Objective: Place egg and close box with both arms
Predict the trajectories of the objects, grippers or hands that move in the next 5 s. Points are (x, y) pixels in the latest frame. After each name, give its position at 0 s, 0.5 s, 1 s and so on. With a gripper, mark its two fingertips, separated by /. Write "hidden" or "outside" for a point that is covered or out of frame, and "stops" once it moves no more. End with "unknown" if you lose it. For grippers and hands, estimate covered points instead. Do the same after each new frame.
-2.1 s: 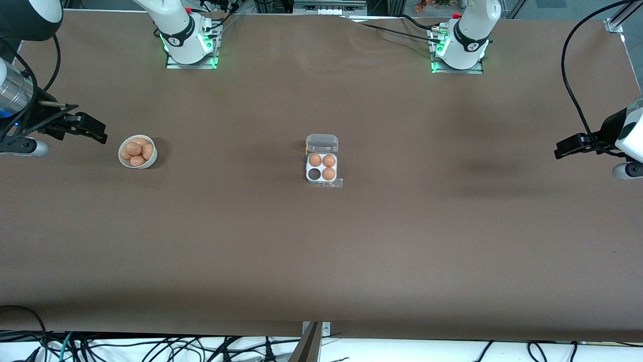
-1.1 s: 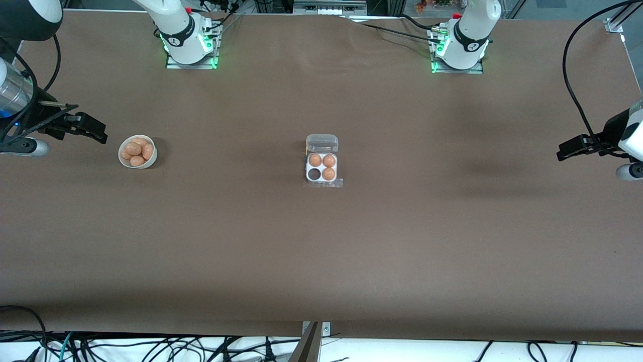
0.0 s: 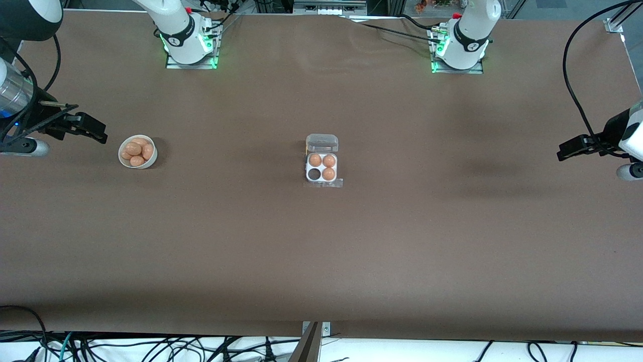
robot's right gripper: (65, 136)/(104, 140) (65, 136)/(104, 140) (65, 134)/(104, 137) (75, 141)/(109, 144) (107, 140)/(136, 143) (112, 146)/(139, 146) (118, 148)/(145, 148) (120, 148)/(144, 147) (123, 148)/(143, 148) stops

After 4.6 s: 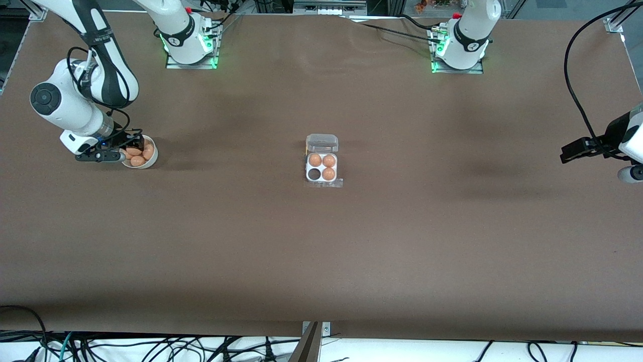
brown egg: (134, 149) (146, 154) (158, 160) (187, 165) (243, 170) (298, 176) (311, 175) stops
robot's left gripper: (564, 159)/(602, 154) (564, 159)/(602, 154) (564, 159)/(602, 154) (564, 159)/(602, 154) (564, 159)/(603, 154) (564, 159)/(603, 154) (564, 159)/(603, 154) (564, 159)/(603, 154) (563, 159)/(602, 154) (557, 159)/(596, 154) (508, 145)/(546, 145)
robot's right gripper: (128, 148)/(141, 148) (127, 150)/(140, 150) (131, 154)/(145, 154) (187, 165)/(202, 167) (254, 175)/(267, 179) (292, 170)/(304, 175) (302, 163)/(314, 169) (308, 162)/(320, 168) (309, 166)/(321, 172) (300, 167)/(324, 178) (254, 188)/(280, 196)

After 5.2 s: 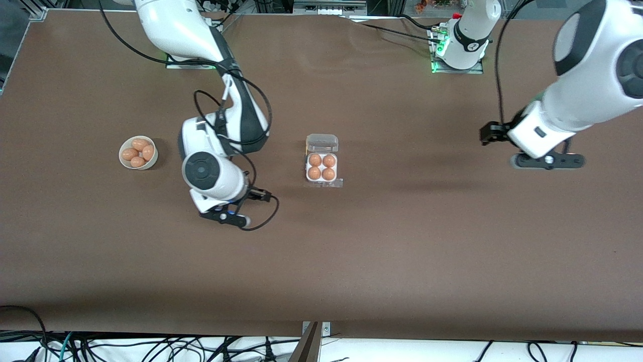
robot's left gripper: (482, 141)/(513, 141) (428, 119)/(436, 120) (379, 103)/(381, 103) (343, 106)/(345, 106) (322, 113)/(323, 112) (321, 127)/(322, 127) (322, 132)/(323, 132) (323, 141)/(323, 141) (327, 159)/(333, 158) (391, 185)/(415, 183) (432, 202)/(465, 197)
robot's right gripper: (233, 190)/(260, 197) (174, 192)/(205, 199) (104, 162)/(140, 167) (63, 121)/(101, 126) (63, 120)/(102, 123) (68, 121)/(106, 124) (67, 121)/(106, 124) (64, 122)/(102, 126) stops

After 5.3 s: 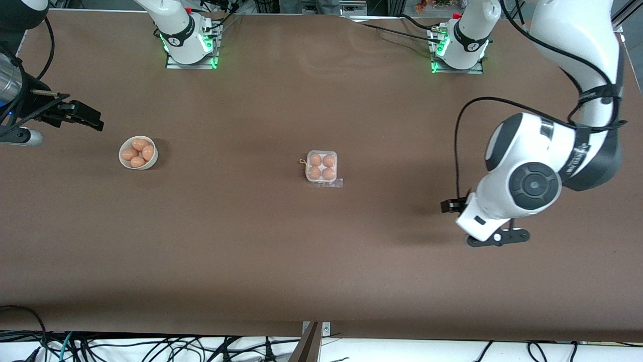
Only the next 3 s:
robot's left gripper: (449, 207)/(484, 203) (508, 203)/(548, 202) (561, 194)/(602, 189) (555, 191)/(592, 185) (551, 180)/(589, 175) (542, 179)/(580, 174) (539, 178)/(576, 174)

